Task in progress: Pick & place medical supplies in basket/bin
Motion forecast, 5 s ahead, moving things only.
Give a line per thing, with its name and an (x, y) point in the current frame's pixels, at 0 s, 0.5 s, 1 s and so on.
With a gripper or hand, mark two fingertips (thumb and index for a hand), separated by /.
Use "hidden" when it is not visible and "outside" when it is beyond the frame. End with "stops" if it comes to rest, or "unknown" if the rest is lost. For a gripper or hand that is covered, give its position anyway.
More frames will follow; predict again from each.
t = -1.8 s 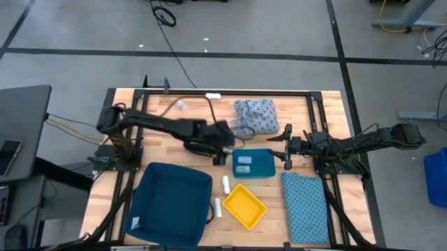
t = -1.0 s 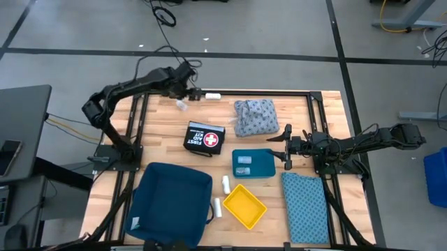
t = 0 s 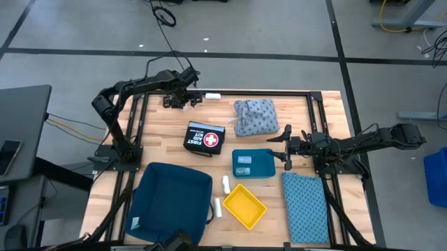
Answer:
large dark blue fabric bin: (170, 205) (170, 204) (172, 196) (172, 194) (172, 194) (173, 204) (172, 207) stops
human hand: outside outside outside (168, 218)/(165, 202) (155, 207)/(154, 190) (160, 215)/(160, 201) (155, 222)/(157, 208) (150, 234)/(151, 220) (155, 231)/(156, 217) (161, 224)/(164, 210) (162, 223)/(163, 210)
robot's left gripper: (183, 108)/(193, 106) (188, 110)/(198, 108) (189, 97)/(195, 102) (194, 75)/(192, 85) (186, 65)/(187, 74) (188, 87)/(186, 94) (187, 84)/(186, 91) (184, 97)/(182, 103) (185, 97)/(181, 106) (187, 87)/(184, 96) (190, 98)/(186, 106)

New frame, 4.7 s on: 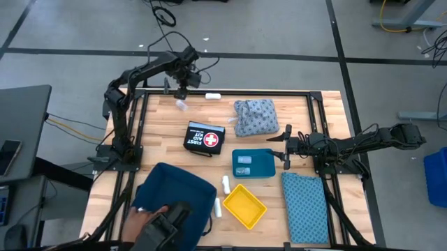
wrapped gauze roll: (182, 105) (182, 105) (182, 105) hidden (166, 121) (162, 139) (161, 147) stops
human hand: (163, 221)/(167, 207) (161, 224)/(161, 212) (158, 227)/(154, 217) (160, 225)/(151, 214) (163, 219)/(143, 206) (173, 224)/(159, 210) (182, 234)/(179, 220) outside outside outside outside
robot's left gripper: (192, 85)/(189, 94) (188, 103)/(184, 109) (187, 103)/(183, 110) (181, 105)/(178, 111) (179, 104)/(178, 105) (194, 94)/(194, 94) (226, 85)/(226, 85) (237, 92)/(237, 92) (281, 110)/(281, 110) (301, 116)/(301, 116) (285, 114)/(285, 114)

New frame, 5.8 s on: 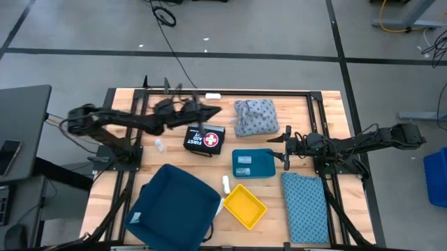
robot's left gripper: (221, 108)/(221, 108) (199, 115)/(199, 115) (196, 118)/(196, 118) (197, 120)/(197, 120) (195, 117)/(195, 117) (184, 120)/(184, 120) (159, 135)/(159, 135) (151, 144)/(151, 144) (155, 143)/(155, 143) (160, 140)/(159, 148) (158, 144)/(156, 152)
robot's right gripper: (265, 151)/(266, 141) (265, 151)/(266, 141) (265, 152)/(266, 141) (265, 152)/(266, 141) (265, 152)/(266, 141) (265, 152)/(266, 141) (265, 151)/(266, 141) (265, 152)/(266, 141) (266, 145)/(267, 135) (267, 134)/(271, 125) (267, 139)/(270, 130)

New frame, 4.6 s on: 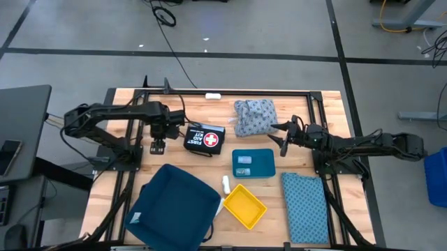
wrapped gauze roll: hidden hidden hidden hidden hidden hidden (164, 133) (185, 113) (199, 110) (198, 119) (214, 128)
robot's left gripper: (161, 139)/(160, 148) (159, 143)/(157, 151) (162, 141)/(160, 149) (162, 143)/(159, 150) (160, 143)/(158, 149) (158, 143)/(158, 147) (166, 133)/(167, 138) (189, 109)/(191, 113) (200, 103)/(202, 107) (197, 115)/(199, 120) (219, 123)/(220, 129)

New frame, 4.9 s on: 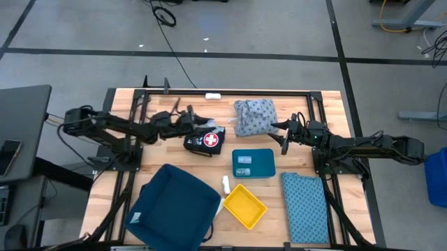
wrapped gauze roll: (212, 125) (226, 138) (240, 151) (242, 153) (244, 155) (245, 157) (243, 161) stops
robot's left gripper: (214, 121)/(215, 126) (235, 136)/(234, 142) (245, 150)/(242, 155) (250, 155)/(247, 159) (252, 148)/(250, 153) (250, 155)/(249, 160) (248, 158)/(246, 164) (256, 149)/(253, 159) (256, 130)/(253, 141) (215, 101)/(216, 112) (196, 113)/(198, 123)

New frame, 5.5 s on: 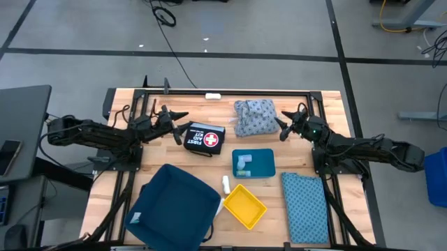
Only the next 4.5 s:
human hand: outside outside outside outside outside outside outside (190, 247)/(186, 234) (183, 231)/(180, 217) (188, 224)/(190, 209)
robot's left gripper: (189, 113)/(193, 121) (186, 110)/(191, 117) (180, 101)/(186, 107) (180, 101)/(186, 107) (186, 102)/(191, 108) (201, 94)/(205, 101) (209, 91)/(212, 99) (214, 94)/(216, 102) (209, 81)/(210, 89) (211, 86)/(209, 94)
robot's right gripper: (275, 118)/(281, 111) (279, 110)/(286, 104) (281, 105)/(288, 99) (270, 103)/(276, 97) (259, 98)/(265, 91) (255, 103)/(260, 95) (254, 108)/(258, 99) stops

